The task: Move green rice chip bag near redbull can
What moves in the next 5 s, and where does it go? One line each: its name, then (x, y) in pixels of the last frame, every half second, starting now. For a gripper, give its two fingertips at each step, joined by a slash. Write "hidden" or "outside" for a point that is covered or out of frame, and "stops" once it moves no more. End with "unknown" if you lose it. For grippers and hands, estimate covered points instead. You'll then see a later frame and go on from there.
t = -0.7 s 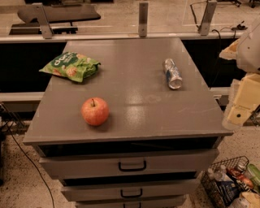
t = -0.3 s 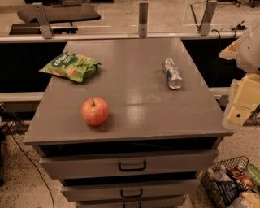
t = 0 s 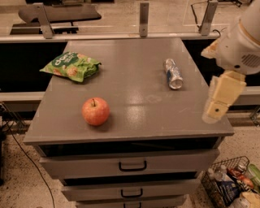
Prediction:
robot gripper with cream fingers: (209, 120)/(202, 54) (161, 99)/(158, 43) (126, 82)/(130, 32) (121, 81)/(127, 30) (100, 78)/(109, 32) (76, 76)/(90, 36) (65, 79)/(80, 42) (55, 82)/(71, 48) (54, 80)/(67, 54) (59, 75)/(67, 60) (63, 66)/(66, 61)

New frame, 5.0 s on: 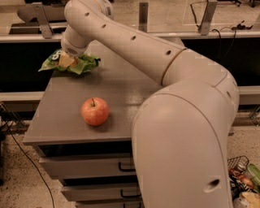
green rice chip bag: (70, 62) (85, 53) (100, 54) (114, 58) (129, 63) (131, 64) (133, 65) stops
robot gripper with cream fingers: (63, 66)/(66, 61) (78, 57)/(80, 53) (93, 57)/(95, 53) (108, 61)/(110, 56) (123, 65)/(125, 60) (126, 69)/(127, 59) (128, 73)/(129, 57) (131, 80)/(132, 54) (134, 84)/(135, 46) (142, 80)/(149, 37) (166, 71)/(183, 25)

